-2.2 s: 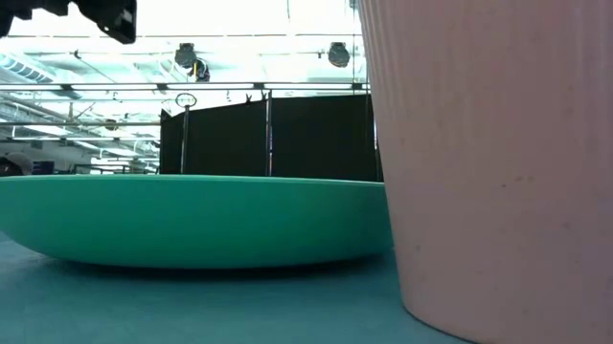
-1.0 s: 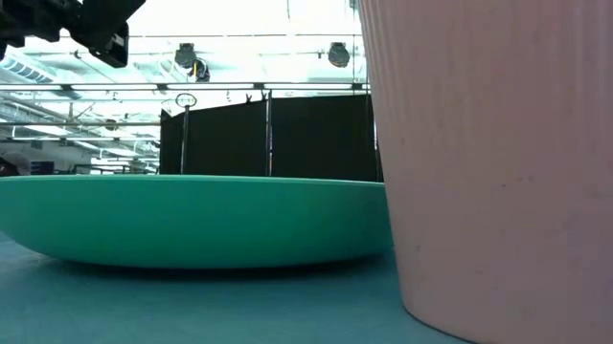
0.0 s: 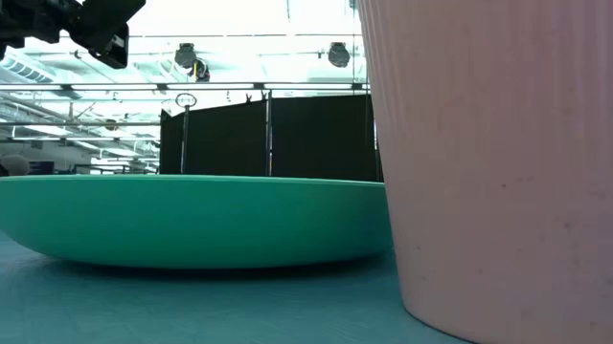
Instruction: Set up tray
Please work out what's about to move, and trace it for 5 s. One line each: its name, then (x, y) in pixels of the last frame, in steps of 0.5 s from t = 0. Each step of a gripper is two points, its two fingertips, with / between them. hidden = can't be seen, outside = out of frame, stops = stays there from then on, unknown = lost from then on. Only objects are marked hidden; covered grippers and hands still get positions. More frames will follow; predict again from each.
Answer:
robot's left gripper: outside outside outside outside (144, 2)/outside (144, 4)/outside (144, 4)/outside (144, 4)/outside (144, 5)/outside stops
robot's right gripper: (546, 208)/(569, 213) (549, 238)/(577, 244) (530, 211)/(553, 226) (528, 221)/(550, 239) (518, 212)/(533, 232) (521, 221)/(522, 222) (514, 219)/(514, 219) (491, 179)/(491, 179) (480, 150)/(480, 150) (470, 129)/(470, 129) (449, 88)/(449, 88)

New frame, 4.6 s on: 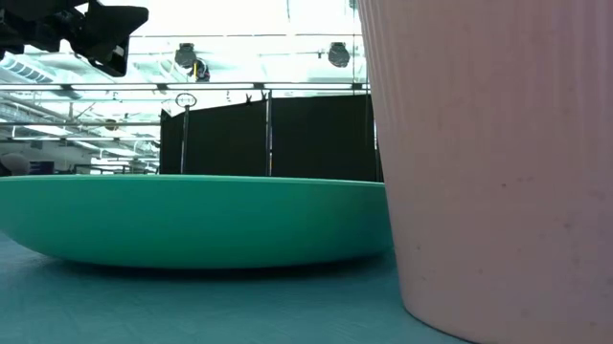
yellow folded napkin: hidden (420, 164) (411, 163) (394, 158) (373, 158) (345, 162) (317, 163) (294, 161) (287, 157) (278, 169) hidden
robot's left gripper: (144, 8)/outside (145, 9)/outside (145, 9)/outside (147, 14)/outside (147, 18)/outside (147, 22)/outside (147, 25)/outside (146, 26)/(114, 0) (146, 27)/(114, 1) (146, 27)/(114, 1) (152, 37)/(126, 10)
robot's right gripper: (468, 123)/(468, 123) (442, 87)/(442, 87) (427, 99)/(427, 99) (404, 87)/(404, 87) (371, 99)/(371, 99) (338, 127)/(338, 127) (311, 132)/(311, 132) (284, 117)/(284, 117) (284, 116)/(284, 116) (285, 114)/(285, 118) (281, 97)/(283, 118)

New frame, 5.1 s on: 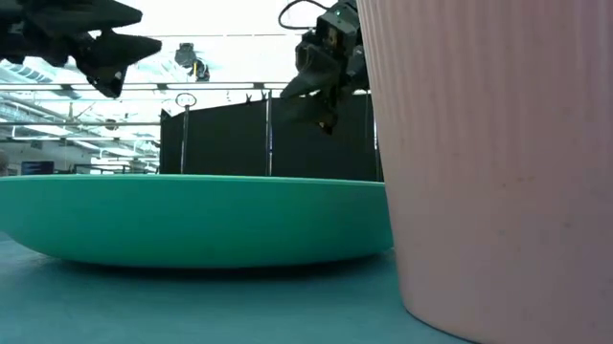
robot's left gripper: (161, 42)/(141, 15) (205, 85)/(202, 55) (211, 144)/(219, 121) (201, 180)/(220, 155) (220, 210)/(243, 180) (243, 223)/(268, 195) (247, 219)/(267, 195) (256, 209)/(260, 204) (259, 206)/(260, 205) (257, 192)/(258, 191) (244, 208)/(245, 207)
robot's right gripper: (281, 91)/(282, 113) outside/(291, 14) outside/(327, 8) outside/(373, 15) outside outside outside/(403, 16) stops

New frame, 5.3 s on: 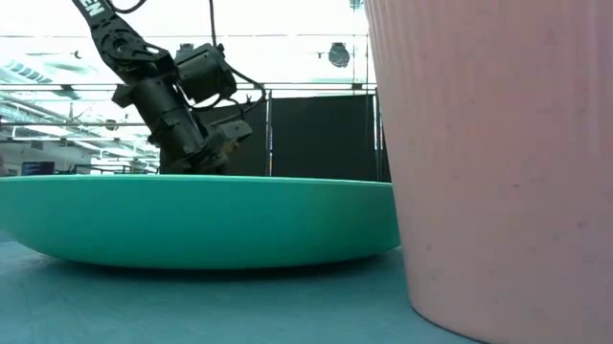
robot's left gripper: (234, 214)/(235, 213) (214, 220)/(215, 219) (202, 223)/(206, 222) (200, 223)/(201, 223) (202, 212)/(210, 209) (213, 154)/(220, 149) (222, 109)/(226, 102) (223, 115)/(224, 115) (235, 130)/(235, 130) (268, 157)/(268, 157) (296, 184)/(296, 184)
robot's right gripper: outside/(406, 23) outside/(410, 29) outside/(409, 28) outside/(409, 27) (432, 4)/(402, 37) (428, 4)/(399, 36) (395, 88)/(393, 90) (389, 140)/(389, 141) (375, 134)/(375, 134) (376, 130)/(376, 130) (382, 133)/(382, 133)

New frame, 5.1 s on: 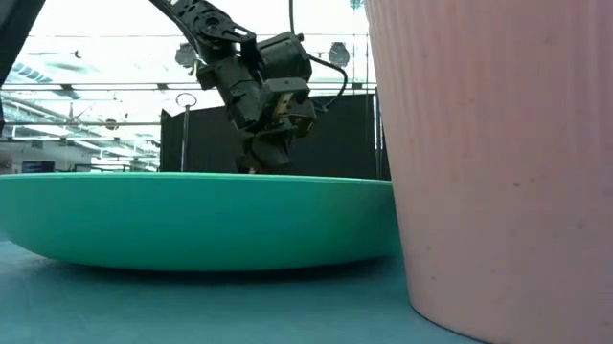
robot's left gripper: (297, 189)/(297, 189) (292, 217)/(292, 217) (291, 221)/(291, 220) (296, 221)/(296, 221) (302, 232)/(303, 231) (297, 235)/(298, 234) (294, 236)/(295, 236) (279, 242)/(280, 242) (272, 229)/(275, 227) (269, 207)/(270, 206) (236, 225)/(237, 225)

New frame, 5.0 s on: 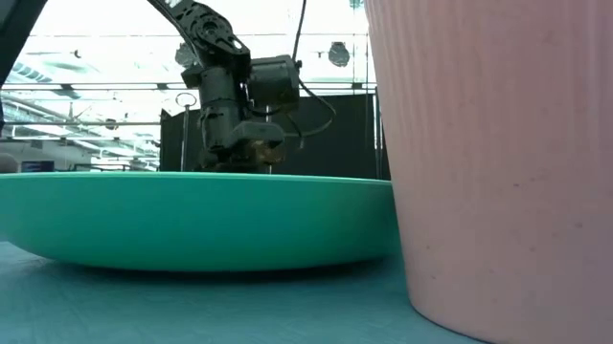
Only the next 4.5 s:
robot's left gripper: (236, 225)/(237, 225) (240, 232)/(241, 232) (242, 233)/(243, 233) (246, 232)/(247, 232) (250, 188)/(250, 188) (237, 137)/(237, 136) (241, 193)/(241, 193) (266, 179)/(266, 179) (305, 138)/(305, 138) (319, 98)/(320, 98)
robot's right gripper: (386, 135)/(386, 135) (385, 134)/(385, 134) (385, 134)/(385, 134) (385, 134)/(385, 134) (387, 136)/(387, 136) (387, 137)/(387, 137) (391, 134)/(391, 134) (408, 81)/(408, 81) outside outside

